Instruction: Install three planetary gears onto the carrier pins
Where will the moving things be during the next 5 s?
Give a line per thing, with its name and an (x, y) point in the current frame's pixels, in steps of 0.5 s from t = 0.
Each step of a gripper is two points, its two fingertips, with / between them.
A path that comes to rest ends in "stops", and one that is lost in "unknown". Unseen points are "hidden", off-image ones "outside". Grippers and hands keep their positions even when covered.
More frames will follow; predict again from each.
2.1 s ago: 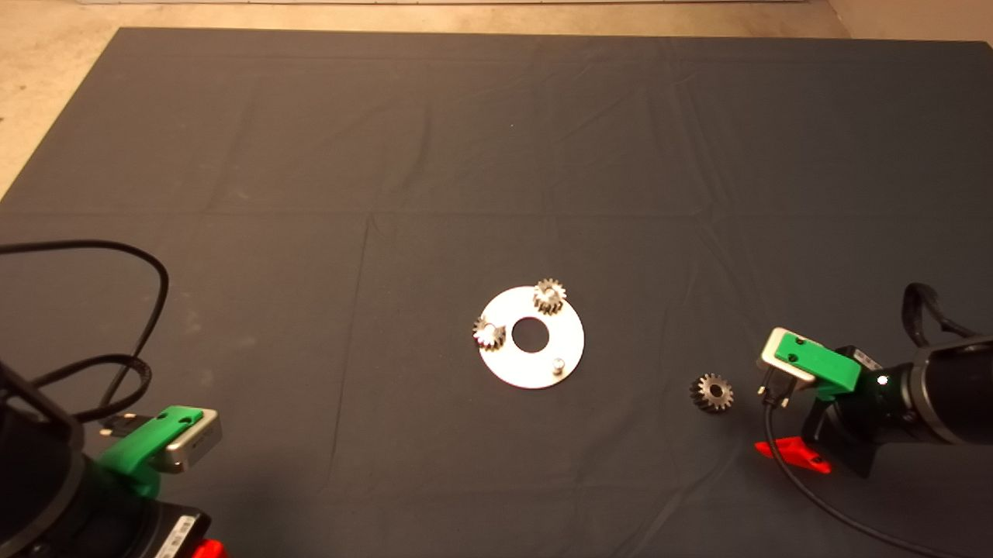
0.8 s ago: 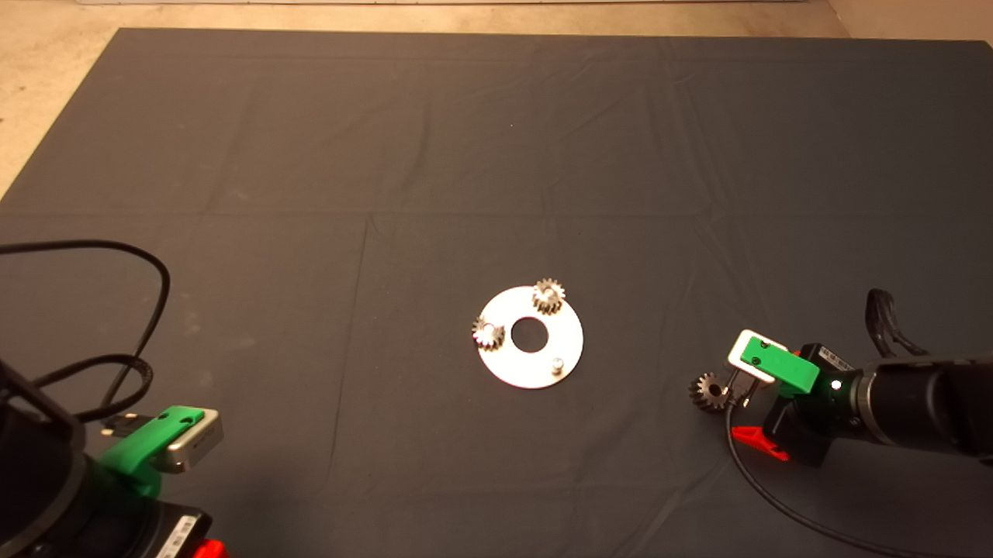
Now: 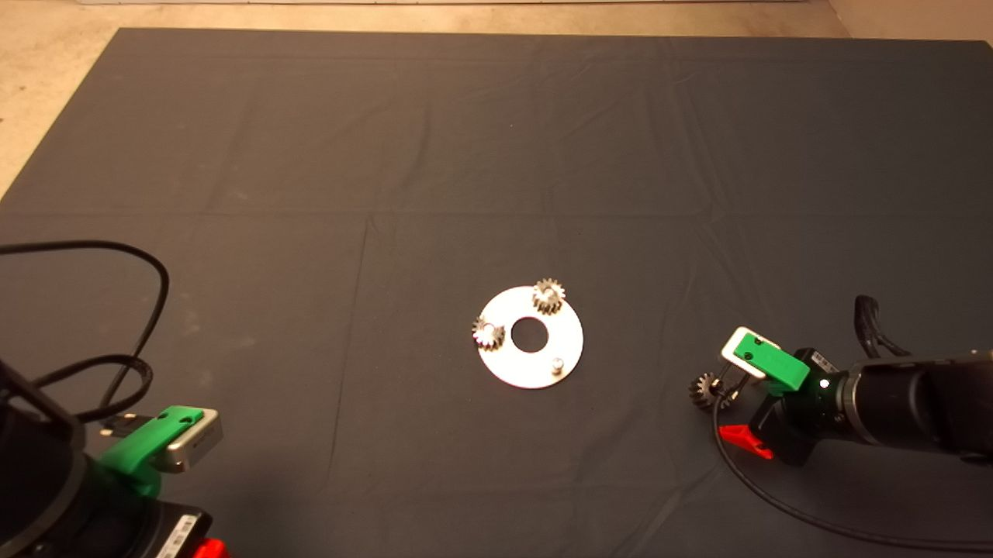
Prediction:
robot's right gripper: (722, 424)/(756, 376) (711, 414)/(746, 370) (704, 413)/(738, 370) (703, 412)/(733, 372) (704, 418)/(731, 384) (703, 419)/(728, 388) (702, 415)/(728, 385) (695, 412)/(720, 383) (693, 404)/(718, 376) (695, 395)/(716, 372) (697, 393)/(715, 374)

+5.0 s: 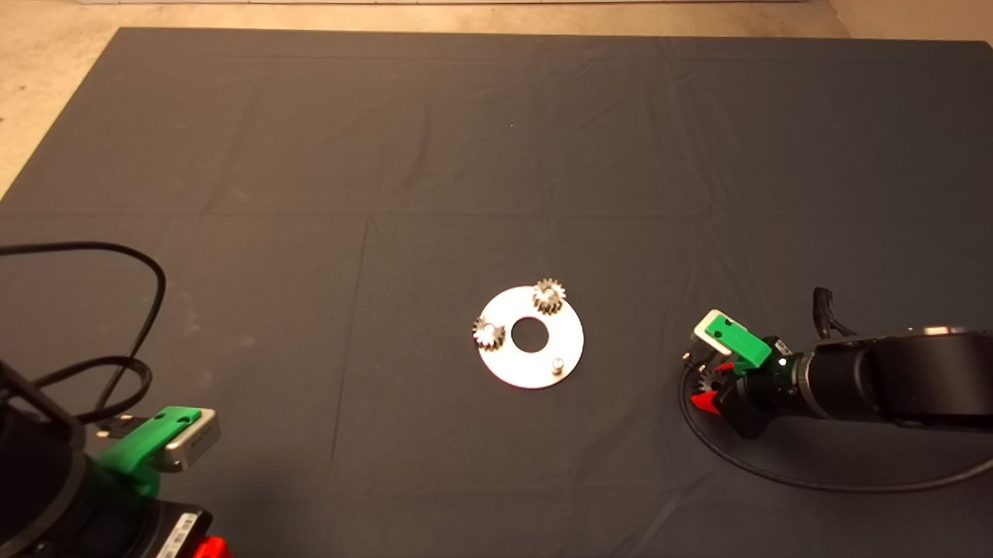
small metal planetary gear: (711, 383) (706, 376) (683, 344) (638, 348) (592, 353) (566, 356) (562, 358) (557, 364) stops
robot's right gripper: (697, 393)/(715, 374) (697, 393)/(715, 375) (674, 353)/(693, 334) (607, 358)/(624, 336) (584, 362)/(601, 338) (562, 367)/(578, 343) (558, 368)/(574, 345) (550, 370)/(567, 347) (547, 368)/(563, 345) stops

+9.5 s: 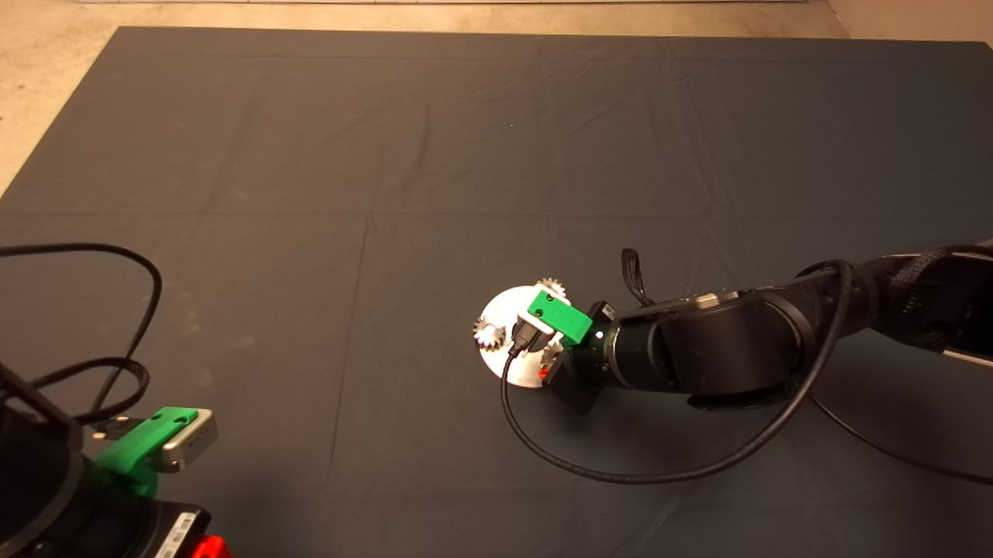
robot's right gripper: (543, 367)/(560, 344) (545, 366)/(561, 343) (551, 364)/(567, 342) (551, 364)/(567, 342) (550, 365)/(566, 342) (549, 369)/(565, 346) (548, 370)/(566, 345) (545, 374)/(568, 342) (548, 396)/(574, 354) (656, 443)/(686, 399) (726, 534)/(771, 492)

